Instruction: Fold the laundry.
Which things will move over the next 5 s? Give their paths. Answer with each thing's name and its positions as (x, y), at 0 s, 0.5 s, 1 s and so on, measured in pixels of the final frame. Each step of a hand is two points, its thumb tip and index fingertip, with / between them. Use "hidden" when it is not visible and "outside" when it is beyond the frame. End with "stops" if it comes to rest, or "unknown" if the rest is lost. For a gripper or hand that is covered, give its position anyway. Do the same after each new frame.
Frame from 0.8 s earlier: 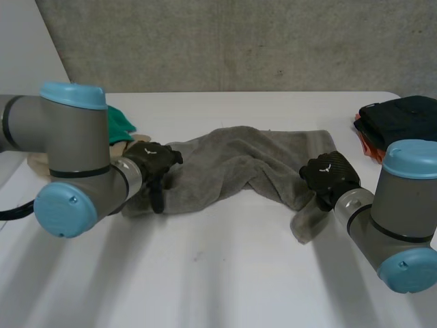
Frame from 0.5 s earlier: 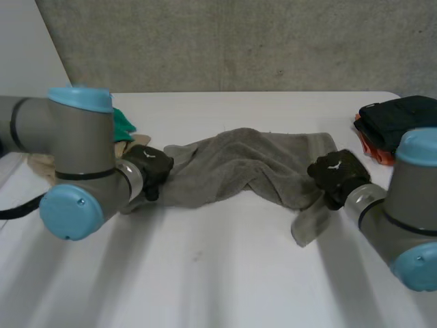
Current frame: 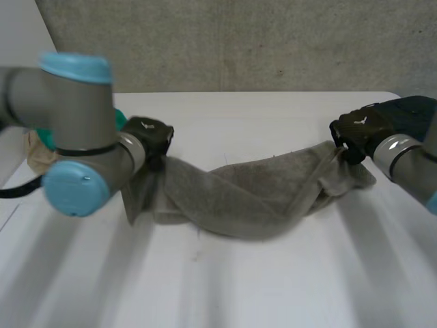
grey towel: (246, 193) (243, 193) (254, 184) (263, 142) (258, 82) (252, 154) (257, 150) (263, 120) (260, 85) (258, 176) (262, 194)
left black-gloved robot hand: (157, 167)/(166, 154) (139, 197)/(156, 146) (152, 190)/(165, 162) (163, 184)/(173, 175) outside (140, 180)/(149, 161) (129, 145)/(140, 129) (124, 52)/(134, 38) outside (121, 200)/(134, 181) (117, 208)/(130, 188)
right black-gloved robot hand: (351, 161)/(338, 144) (348, 200)/(321, 147) (337, 163)/(319, 132) (329, 134)/(318, 121) outside (371, 172)/(358, 152) (400, 138)/(388, 119) (427, 51)/(419, 29) outside (408, 192)/(393, 177) (412, 185)/(397, 169)

